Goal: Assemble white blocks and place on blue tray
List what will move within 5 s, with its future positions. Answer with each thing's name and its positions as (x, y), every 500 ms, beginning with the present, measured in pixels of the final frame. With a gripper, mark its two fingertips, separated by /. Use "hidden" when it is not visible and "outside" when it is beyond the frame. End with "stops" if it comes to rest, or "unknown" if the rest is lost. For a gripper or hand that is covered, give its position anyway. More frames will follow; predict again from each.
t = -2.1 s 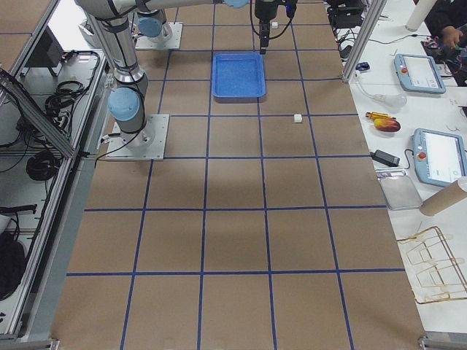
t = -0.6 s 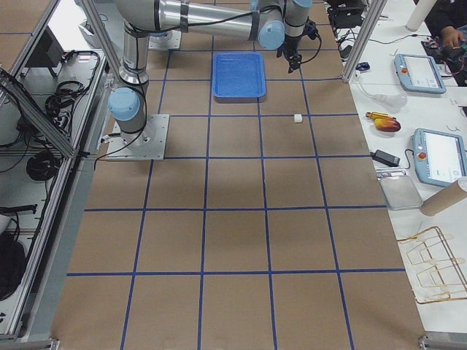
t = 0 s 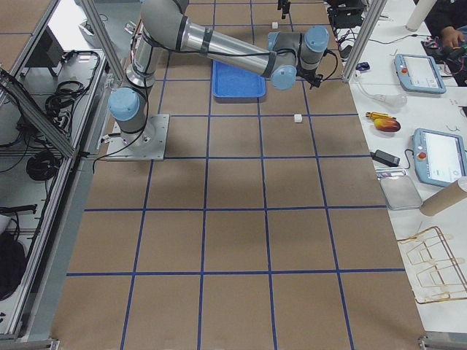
robot's left gripper: (279, 14)/(283, 22) (276, 21)/(279, 29) (275, 25)/(276, 31) (274, 25)/(275, 28) (270, 27)/(271, 30) (266, 34)/(267, 37) (251, 52)/(252, 55) (244, 64)/(245, 68) (241, 67)/(242, 71) (239, 69)/(240, 73) (238, 63)/(241, 71)
robot's right gripper: (293, 80)/(311, 88) (296, 99)/(314, 104) (293, 114)/(310, 116) (291, 119)/(307, 119) (295, 119)/(302, 119) (294, 105)/(302, 105) (281, 77)/(288, 78) (254, 63)/(262, 64) (239, 72)/(246, 72) (241, 77)/(248, 77) (243, 80)/(250, 80)

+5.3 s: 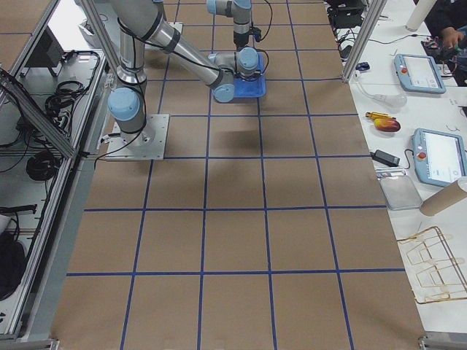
robot's right gripper: (243, 78)/(249, 78) (244, 74)/(251, 74) (243, 71)/(249, 71) (239, 72)/(246, 72) (237, 73)/(243, 74) (235, 71)/(241, 71) (235, 71)/(241, 71) (230, 72)/(245, 73) (241, 71)/(257, 71) (246, 64)/(263, 67) (252, 54)/(269, 60)

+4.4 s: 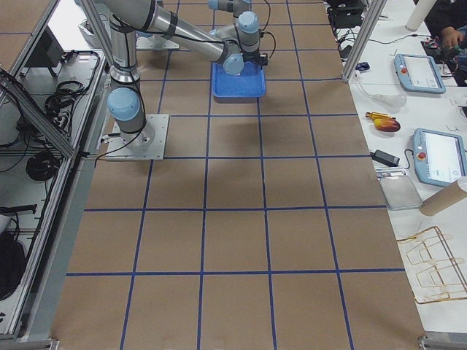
robot's left gripper: (236, 64)/(236, 64) (236, 65)/(236, 65) (236, 66)/(236, 66) (236, 66)/(236, 66) (236, 66)/(237, 66) (237, 66)/(237, 66) (244, 56)/(244, 56) (250, 35)/(250, 36) (255, 7)/(257, 11) outside outside
robot's right gripper: (244, 66)/(262, 69) (251, 57)/(268, 62) (255, 49)/(271, 58) (258, 48)/(268, 61) (259, 46)/(264, 61) (259, 48)/(263, 62) (260, 46)/(261, 60) stops

